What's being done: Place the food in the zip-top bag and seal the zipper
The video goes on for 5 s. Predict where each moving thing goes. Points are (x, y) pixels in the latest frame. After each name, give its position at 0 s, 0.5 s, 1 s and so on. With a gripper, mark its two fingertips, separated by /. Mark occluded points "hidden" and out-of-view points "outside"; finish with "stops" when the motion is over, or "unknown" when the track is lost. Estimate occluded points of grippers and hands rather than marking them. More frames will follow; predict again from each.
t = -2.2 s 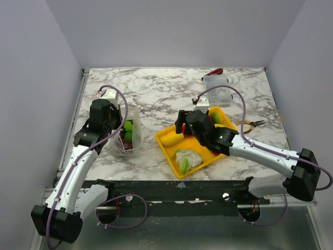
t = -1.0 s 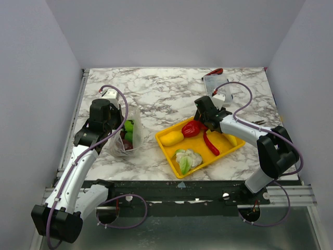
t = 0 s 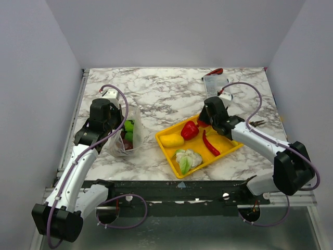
red apple: (203, 121) (174, 126) (145, 130) (128, 132) (126, 127) (124, 127) (124, 127) (124, 127) stops
robot's right gripper: (202, 114)/(212, 117) (167, 112)/(175, 111) (131, 128)/(138, 123) (126, 129)/(134, 124) (128, 127)/(142, 122) (142, 123)/(156, 118) (137, 126)/(147, 123) (142, 126)/(142, 126) (144, 128)/(149, 127) (179, 110)/(192, 111) (206, 111)/(222, 113)

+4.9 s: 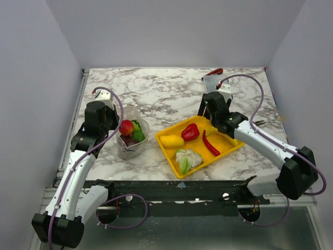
green-yellow citrus fruit: hidden hidden hidden hidden (215, 118) hidden hidden hidden hidden (150, 115) (137, 120)
robot's right gripper: (202, 108)/(216, 111) (206, 115)/(222, 115) (209, 116)/(222, 116) (212, 116)/(221, 115) (217, 108)/(217, 108) (212, 113)/(224, 114) (211, 117)/(223, 117) (211, 116)/(221, 116) (211, 110)/(221, 111) (175, 112)/(183, 111) (137, 121)/(145, 116)

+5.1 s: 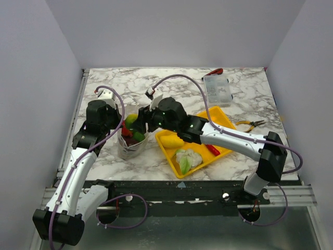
clear zip-top bag: (132, 133) (132, 133) (133, 133) (134, 133) (134, 133) (134, 133) (139, 135) (136, 135) (131, 136) (132, 144) (132, 145)
red apple: (127, 129) (128, 129) (128, 128) (128, 128) (128, 128) (128, 128) (134, 130) (134, 129) (130, 127) stops
green-yellow citrus fruit: (133, 122) (137, 129) (141, 134) (141, 134) (141, 134) (141, 134) (145, 137) (143, 141) (138, 144) (135, 148) (135, 150)
robot's left gripper: (122, 116)/(122, 116) (122, 116)/(122, 116) (122, 116)/(122, 116) (122, 116)/(122, 116) (122, 116)/(122, 116) (123, 116)/(123, 116) (139, 122)/(139, 122) (131, 117)/(131, 117) (125, 116)/(125, 116) (130, 131)/(130, 131) (132, 135)/(132, 135)
robot's right gripper: (133, 124)/(141, 119) (135, 126)/(147, 119) (152, 121)/(166, 114) (174, 129)/(189, 124) (172, 140)/(183, 132) (167, 144)/(177, 134) (167, 142)/(176, 134) (167, 140)/(176, 133) (174, 131)/(174, 131) (169, 142)/(177, 135) (167, 141)/(176, 133)

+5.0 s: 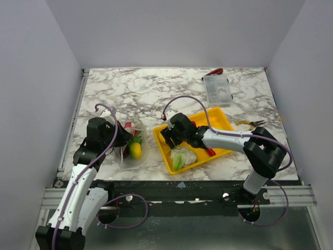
clear zip-top bag: (132, 145) (132, 144) (133, 144) (127, 135) (129, 137) stops
green-yellow citrus fruit: (135, 150) (136, 150) (138, 152) (135, 142) (138, 143) (137, 145) (138, 147) (138, 148) (138, 147) (137, 148) (137, 145)
yellow oblong squash: (171, 138) (170, 137) (172, 137) (172, 135) (172, 132) (170, 127) (151, 132) (135, 136) (134, 138) (132, 143) (129, 148)
robot's left gripper: (132, 135)/(132, 135) (134, 129)/(134, 129) (132, 124)/(132, 124) (121, 111)/(121, 111) (124, 120)/(124, 120) (125, 120)/(125, 120) (128, 121)/(128, 121) (127, 122)/(127, 122) stops
robot's right gripper: (167, 141)/(176, 133) (167, 140)/(175, 133) (171, 141)/(179, 135) (171, 138)/(179, 133) (171, 136)/(179, 131) (171, 127)/(179, 123) (139, 128)/(146, 122) (136, 139)/(143, 135) (134, 141)/(141, 137) (134, 144)/(141, 139) (142, 137)/(152, 131)

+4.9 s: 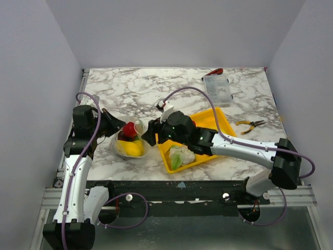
red apple: (130, 130) (124, 129) (123, 131) (125, 131) (125, 131) (126, 131) (126, 131) (126, 131) (130, 131) (133, 131) (133, 131)
red chili pepper: hidden (205, 144) (205, 144) (205, 144) (205, 144) (205, 144) (205, 143) (204, 140) (203, 142) (203, 143) (199, 138)
robot's left gripper: (125, 122)/(125, 122) (121, 122)/(121, 122) (113, 123)/(113, 123) (119, 120)/(119, 120) (120, 119)/(120, 119) (121, 121)/(121, 121) (121, 121)/(121, 121) (122, 121)/(122, 121) (125, 122)/(125, 122) (128, 122)/(128, 122) (130, 122)/(130, 122)
robot's right gripper: (142, 137)/(152, 131) (144, 139)/(144, 138) (137, 129)/(142, 127) (155, 122)/(170, 116) (197, 131)/(212, 129) (201, 146)/(210, 143) (204, 146)/(207, 145) (203, 138)/(206, 137) (200, 141)/(205, 139) (199, 142)/(207, 140) (201, 144)/(205, 143)

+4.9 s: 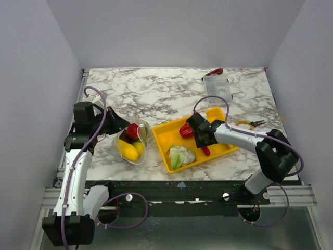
clear zip-top bag: (131, 140) (131, 140) (131, 140) (131, 140) (130, 141) (130, 140) (130, 139) (129, 140) (123, 138) (129, 142) (121, 133)
red apple: (133, 131) (133, 131) (133, 131) (133, 131) (132, 131) (132, 131) (132, 131) (132, 131) (122, 131) (125, 136) (114, 125)
green-yellow citrus fruit: (137, 149) (137, 149) (137, 149) (137, 149) (137, 149) (136, 148) (136, 147) (134, 148) (131, 145) (140, 143) (124, 134)
yellow oblong squash: (128, 150) (128, 150) (129, 151) (129, 151) (128, 150) (127, 150) (127, 150) (125, 150) (117, 149) (125, 147) (120, 146)
red chili pepper: (203, 143) (187, 124) (150, 143) (139, 140) (133, 138) (134, 139) (134, 140) (132, 140) hidden hidden (113, 136)
robot's left gripper: (130, 122)/(130, 122) (130, 122)/(130, 122) (129, 122)/(129, 122) (128, 122)/(128, 122) (128, 122)/(128, 122) (128, 122)/(128, 122) (128, 122)/(128, 122) (127, 123)/(127, 123) (119, 123)/(119, 123) (117, 134)/(117, 134) (116, 131)/(116, 131)
robot's right gripper: (201, 144)/(206, 143) (194, 128)/(197, 128) (151, 144)/(152, 144) (142, 151)/(143, 151) (130, 133)/(133, 136) (141, 137)/(149, 136) (143, 158)/(148, 156) (139, 152)/(144, 151) (136, 145)/(136, 145) (135, 138)/(135, 138) (135, 129)/(135, 129)

